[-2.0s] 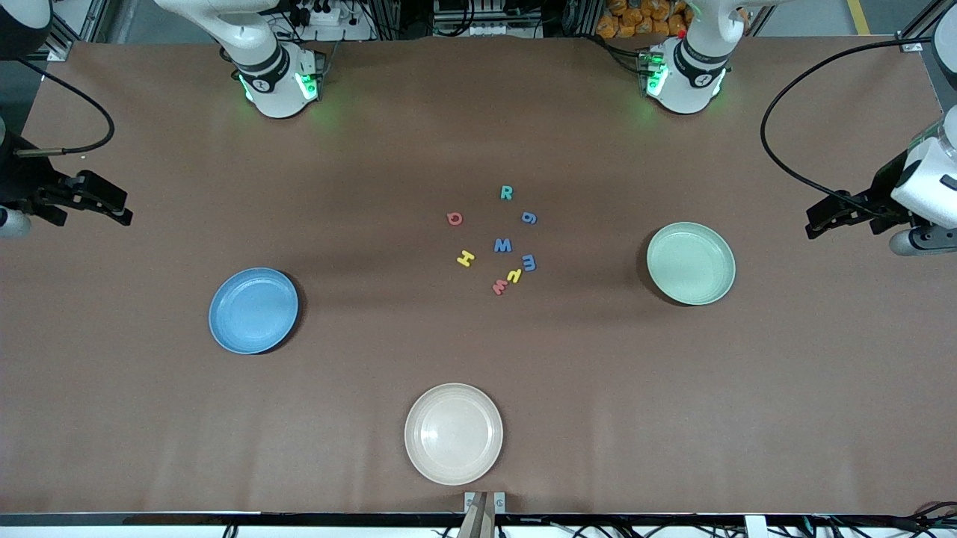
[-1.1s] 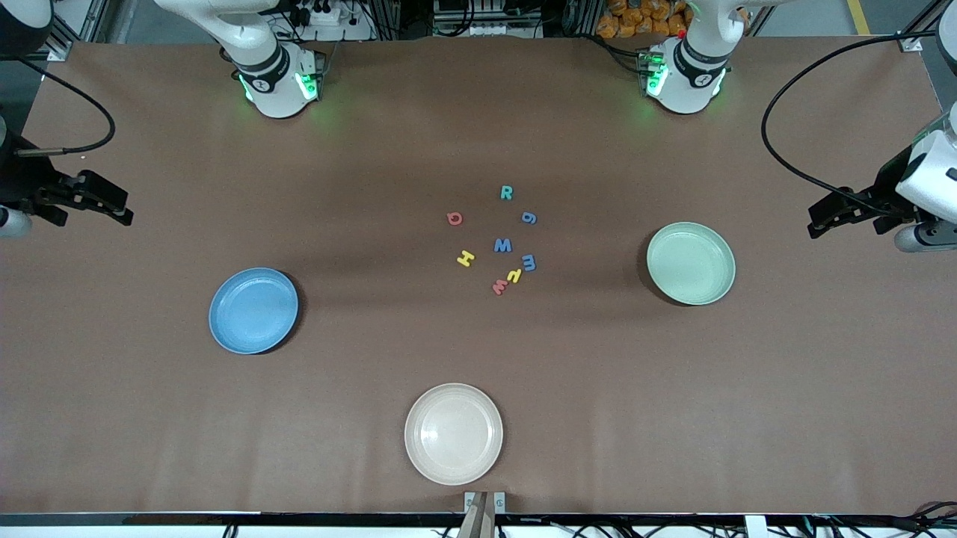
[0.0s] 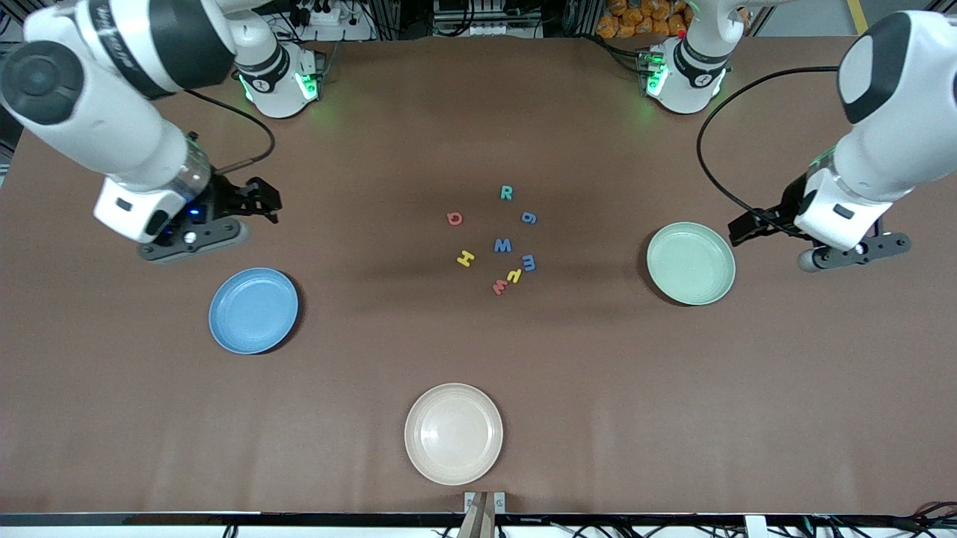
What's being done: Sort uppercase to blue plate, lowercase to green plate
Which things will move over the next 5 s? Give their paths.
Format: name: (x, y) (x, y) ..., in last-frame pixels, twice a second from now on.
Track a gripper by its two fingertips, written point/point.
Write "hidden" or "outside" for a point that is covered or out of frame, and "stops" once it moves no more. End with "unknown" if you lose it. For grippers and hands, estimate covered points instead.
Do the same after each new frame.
robot's left gripper: (734, 242)/(785, 232) (723, 245)/(772, 233) (722, 251)/(768, 235) (710, 251)/(756, 235) (709, 250)/(755, 235) (706, 252)/(751, 236) (700, 252)/(745, 236) (694, 253)/(739, 237) (693, 253)/(738, 237) (688, 253)/(732, 236) (684, 253)/(729, 236)
robot's right gripper: (219, 233)/(273, 218) (290, 233)/(338, 218) (333, 232)/(377, 215) (351, 228)/(394, 211) (382, 222)/(423, 206) (407, 220)/(445, 205) (437, 215)/(470, 199) (443, 214)/(472, 199) (443, 219)/(469, 205) (446, 221)/(465, 209) (447, 225)/(459, 219)

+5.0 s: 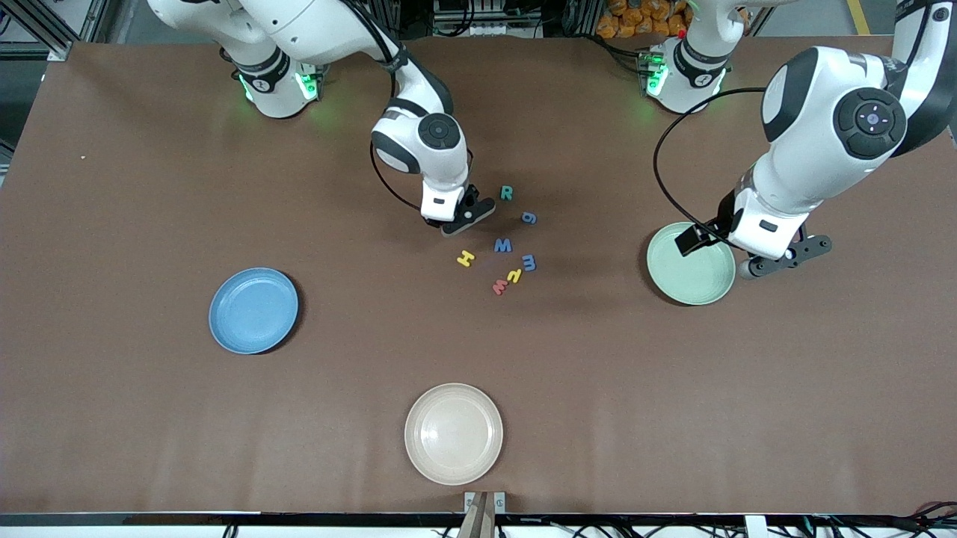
robot's left gripper: (684, 253)/(728, 236) (676, 254)/(719, 235) (606, 242)/(644, 220) (551, 237)/(581, 211) (516, 240)/(541, 213) (516, 243)/(539, 216) (524, 238)/(544, 210) (518, 231)/(537, 203) stops
robot's right gripper: (447, 226)/(458, 219) (398, 248)/(412, 243) (290, 275)/(306, 272) (241, 291)/(257, 290) (213, 314)/(246, 310) (162, 322)/(210, 319) (149, 301)/(198, 298) (163, 269)/(213, 263) (146, 257)/(198, 249) (142, 244)/(196, 234) (130, 234)/(185, 223)

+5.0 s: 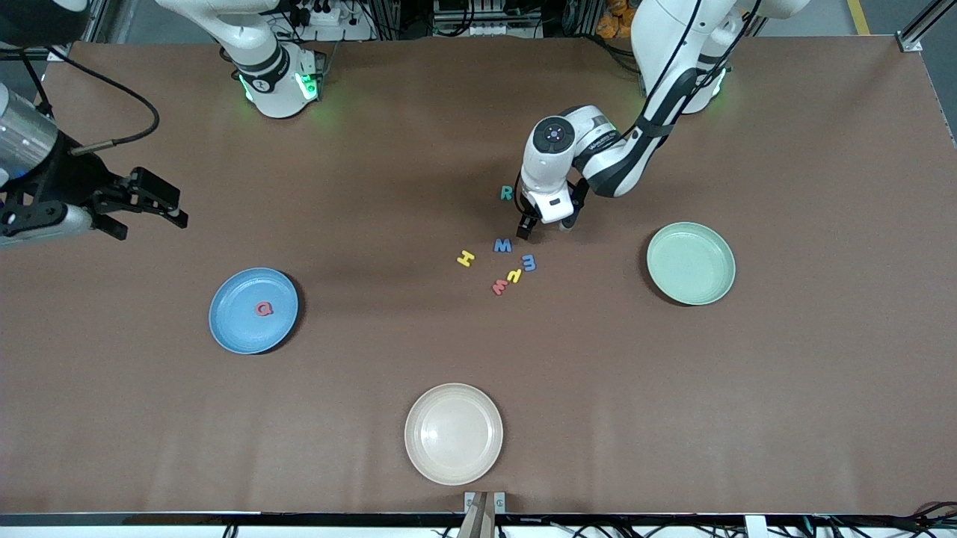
robot's left gripper: (524, 235)/(535, 208) (521, 234)/(532, 208) (519, 229)/(527, 209) (518, 227)/(527, 210) (519, 226)/(528, 210) (520, 225)/(530, 210) (522, 224)/(530, 211) (524, 222)/(530, 213) (526, 222)/(532, 214) (540, 224)/(546, 216) (571, 221)/(580, 215)
robot's right gripper: (129, 234)/(185, 223) (121, 225)/(178, 214) (122, 230)/(178, 221) (119, 236)/(174, 229) (119, 237)/(173, 230) (124, 238)/(180, 229) (125, 238)/(180, 228) (125, 238)/(181, 228) (126, 238)/(182, 228) (142, 236)/(198, 225) (149, 237)/(204, 227)

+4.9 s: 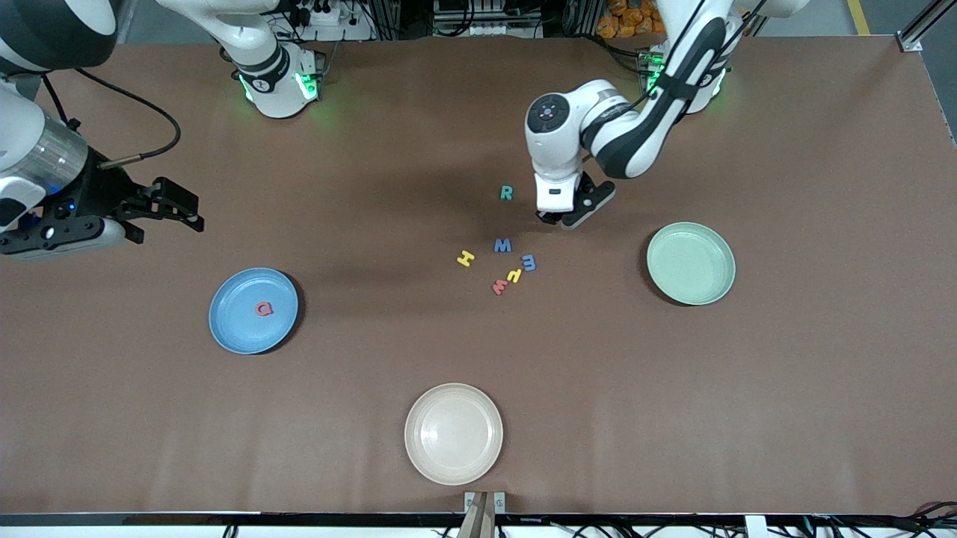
blue lowercase g: hidden hidden hidden hidden (720, 244) (704, 254) hidden hidden hidden (694, 263) (694, 263)
robot's left gripper: (563, 222)/(572, 215) (617, 217)/(628, 211) (686, 221)/(699, 218) (730, 234)/(743, 232) (712, 243)/(724, 241) (697, 253)/(708, 252) (689, 257)/(709, 254) (657, 255)/(685, 248) (624, 246)/(652, 239) (619, 249)/(654, 239) (614, 255)/(653, 249)
robot's right gripper: (146, 237)/(201, 226) (200, 240)/(255, 239) (276, 238)/(326, 247) (329, 242)/(376, 256) (376, 247)/(418, 264) (421, 241)/(458, 262) (441, 243)/(474, 264) (444, 249)/(472, 266) (449, 249)/(474, 263) stops

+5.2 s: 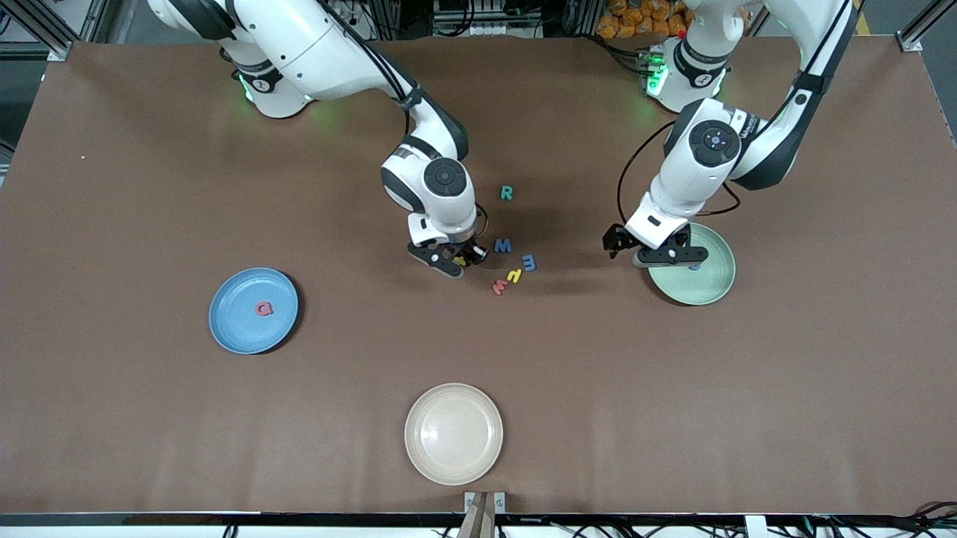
yellow uppercase H: (461, 260) (458, 262) (411, 281) hidden hidden hidden (239, 306) stops
robot's left gripper: (612, 256)/(653, 255) (591, 254)/(631, 259) (566, 256)/(604, 271) (523, 249)/(557, 267) (518, 261)/(549, 278) (502, 262)/(532, 277) (505, 270)/(534, 284) (505, 272)/(532, 285) (501, 271)/(526, 283) stops
robot's right gripper: (455, 255)/(469, 262) (456, 258)/(467, 265) (407, 275)/(420, 282) (327, 289)/(342, 295) (245, 288)/(260, 291) (225, 290)/(240, 293) (202, 293)/(240, 300) (163, 289)/(210, 297) (130, 275)/(181, 282) (86, 262)/(140, 272) (66, 235)/(123, 245)

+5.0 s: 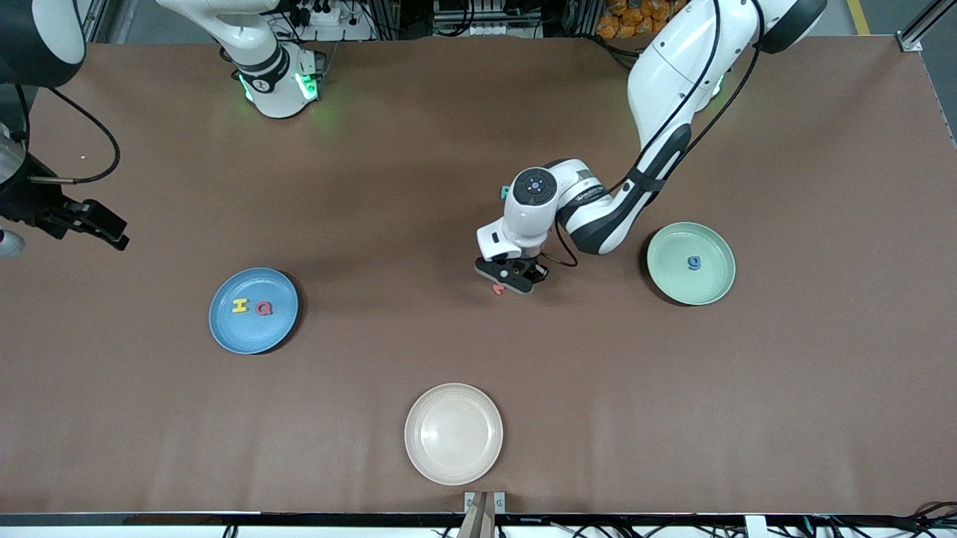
robot's left gripper: (507, 275)/(520, 282) (512, 277)/(521, 282) (540, 287)/(550, 292) (617, 303)/(628, 307) (669, 286)/(679, 290) (671, 268)/(682, 272) (677, 265)/(687, 268) (677, 269)/(696, 271) (708, 277)/(736, 277) (710, 279)/(743, 277) (700, 275)/(735, 274)
robot's right gripper: (67, 235)/(123, 245) (81, 224)/(138, 231) (86, 203)/(146, 209) (97, 191)/(159, 192) (144, 202)/(205, 198) (236, 244)/(291, 243) (322, 242)/(375, 240) (406, 241)/(454, 239) (459, 241)/(501, 238) (476, 246)/(514, 244) (479, 246)/(512, 246)

